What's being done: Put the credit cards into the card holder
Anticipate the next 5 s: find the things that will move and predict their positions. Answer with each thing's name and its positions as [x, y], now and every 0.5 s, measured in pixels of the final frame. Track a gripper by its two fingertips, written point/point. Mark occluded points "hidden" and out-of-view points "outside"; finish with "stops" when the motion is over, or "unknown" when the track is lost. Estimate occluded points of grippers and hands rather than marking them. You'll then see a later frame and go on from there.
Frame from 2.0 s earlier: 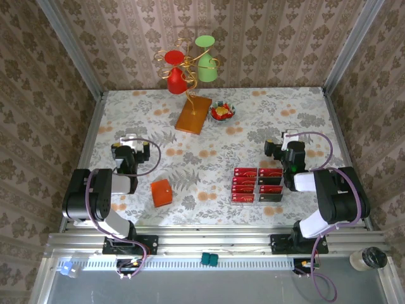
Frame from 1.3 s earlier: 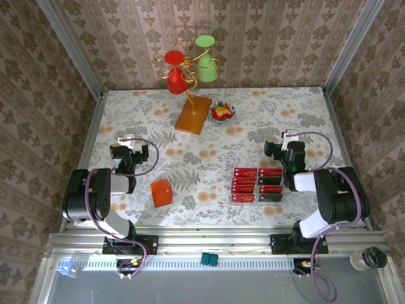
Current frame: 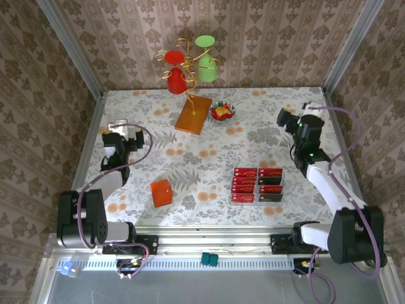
clear rack of red and black cards: [257, 186] [257, 186] [257, 186] [257, 185] [256, 183] [254, 173] [252, 167] [252, 167] [251, 167] [250, 164] [247, 158]
robot's left gripper: [113, 132]/[137, 130] [127, 119]/[152, 119] [139, 128]/[163, 129] [138, 129]/[163, 129] [140, 130]/[164, 129] [140, 131]/[164, 130] [140, 132]/[164, 131] [141, 132]/[165, 132] [143, 134]/[167, 133] stops
robot's right gripper: [287, 110]/[311, 117] [254, 134]/[272, 138] [231, 200]/[248, 198] [235, 210]/[253, 209] [235, 204]/[253, 204] [231, 189]/[249, 189] [226, 180]/[244, 181] [230, 185]/[247, 185] [230, 188]/[247, 188] [228, 183]/[246, 184] [225, 176]/[242, 178]

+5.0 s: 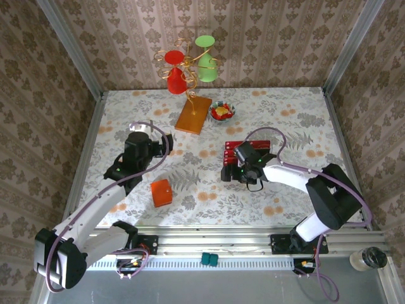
clear rack of red and black cards: [247, 158] [246, 153] [244, 149] [242, 146] stops
orange card holder wallet: [161, 193] [161, 193] [161, 193] [161, 193] [161, 193] [161, 193] [161, 193] [168, 190] [183, 189] [195, 191] [202, 194]
robot's left gripper: [143, 136]/[166, 135] [142, 143]/[166, 141] [142, 148]/[165, 145] [142, 149]/[165, 146] [142, 167]/[164, 160] [145, 190]/[164, 180] [150, 193]/[169, 182] [155, 193]/[174, 183] [176, 183]/[196, 175] [193, 185]/[213, 178] [197, 191]/[216, 184]
robot's right gripper: [225, 176]/[242, 178] [223, 171]/[239, 172] [220, 166]/[236, 168] [216, 163]/[233, 165] [209, 161]/[227, 164] [206, 157]/[226, 163] [221, 141]/[238, 155] [229, 131]/[244, 149] [233, 127]/[247, 145] [234, 126]/[248, 144] [236, 130]/[250, 147]

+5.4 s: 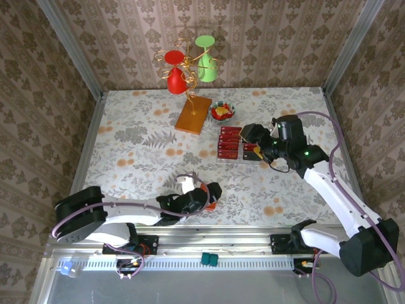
orange card holder wallet: [208, 196] [208, 196] [208, 196] [208, 196] [208, 196] [206, 196] [203, 186] [201, 170] [198, 155] [196, 148] [196, 147]
robot's left gripper: [199, 193]/[217, 186] [177, 180]/[194, 170] [172, 163]/[191, 157] [173, 166]/[193, 161] [172, 167]/[191, 162] [171, 168]/[191, 162] [172, 165]/[191, 160] [178, 152]/[193, 145] [187, 146]/[199, 137] [192, 140]/[199, 133] [193, 140]/[196, 137]
robot's right gripper: [242, 134]/[254, 148] [240, 154]/[250, 164] [226, 194]/[233, 198] [216, 203]/[222, 206] [213, 204]/[218, 207] [212, 205]/[214, 206] [210, 194]/[210, 194] [209, 163]/[210, 163] [205, 155]/[205, 156] stops

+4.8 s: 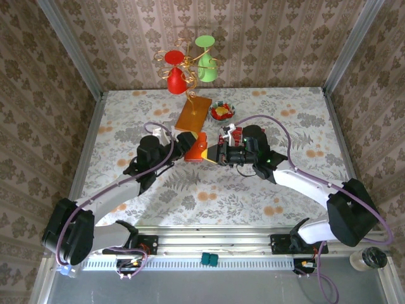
orange card holder wallet: [196, 147] [196, 146] [194, 151] [196, 154] [196, 155] [197, 156] [198, 153] [200, 148] [201, 140] [202, 132] [203, 130]
robot's left gripper: [192, 141]/[197, 135] [194, 138]/[194, 137] [193, 143]/[193, 142] [193, 145]/[194, 145] [194, 152]/[195, 151] [195, 148]/[196, 148] [196, 145]/[197, 145] [197, 139]/[198, 138] [199, 133]/[199, 132] [199, 124]/[199, 123] [199, 122]/[199, 121]
robot's right gripper: [202, 155]/[202, 155] [203, 156]/[204, 157] [213, 152]/[222, 155] [197, 153]/[208, 154] [201, 162]/[207, 162] [222, 176]/[228, 177] [209, 157]/[219, 159] [213, 149]/[218, 151] [212, 144]/[216, 147] [212, 135]/[214, 139] [212, 131]/[212, 131]

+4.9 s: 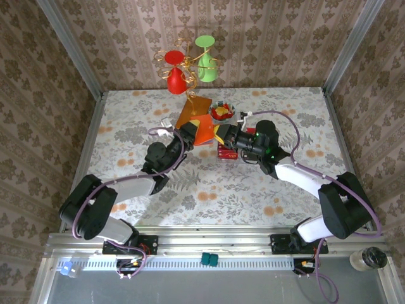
orange card holder wallet: [202, 130] [204, 130] [206, 140] [208, 152] [207, 160] [206, 169] [206, 177] [206, 182] [207, 184] [209, 186] [211, 187]
robot's left gripper: [199, 122]/[199, 121] [200, 122]/[200, 122] [197, 132]/[197, 127] [184, 146]/[188, 139] [192, 141]/[205, 139] [187, 160]/[202, 161] [180, 173]/[195, 175] [179, 179]/[194, 182] [183, 176]/[197, 179] [188, 175]/[202, 179] [187, 174]/[201, 179]
robot's right gripper: [211, 131]/[212, 132] [210, 131]/[211, 132] [210, 139]/[210, 139] [213, 150]/[213, 151] [215, 156]/[215, 156] [216, 161]/[216, 162] [214, 174]/[214, 175] [217, 178]/[217, 178] [221, 183]/[221, 184] [220, 183]/[224, 187] [226, 173]/[228, 174]

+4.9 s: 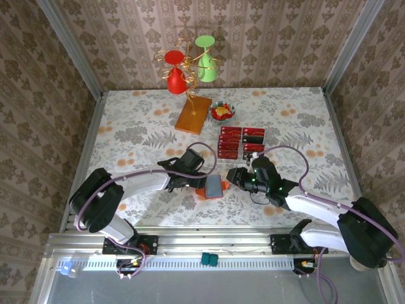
orange card holder wallet: [211, 187] [210, 187] [204, 186] [202, 186] [200, 186] [196, 186] stops
robot's left gripper: [187, 174]/[201, 179] [187, 174]/[201, 178] [186, 171]/[196, 173] [181, 172]/[194, 173] [179, 174]/[192, 174] [175, 179]/[185, 179] [175, 178]/[184, 179] [175, 177]/[184, 179] [175, 174]/[186, 173] [172, 184]/[183, 183] [172, 184]/[182, 183]
robot's right gripper: [226, 175]/[230, 177] [213, 182]/[213, 182] [203, 185]/[204, 186] [197, 186]/[197, 186] [196, 186]/[196, 186] [196, 187]/[196, 187] [194, 185]/[194, 185] [190, 188]/[190, 188] [190, 189]/[191, 189] [189, 189]/[189, 189] [198, 182]/[198, 182]

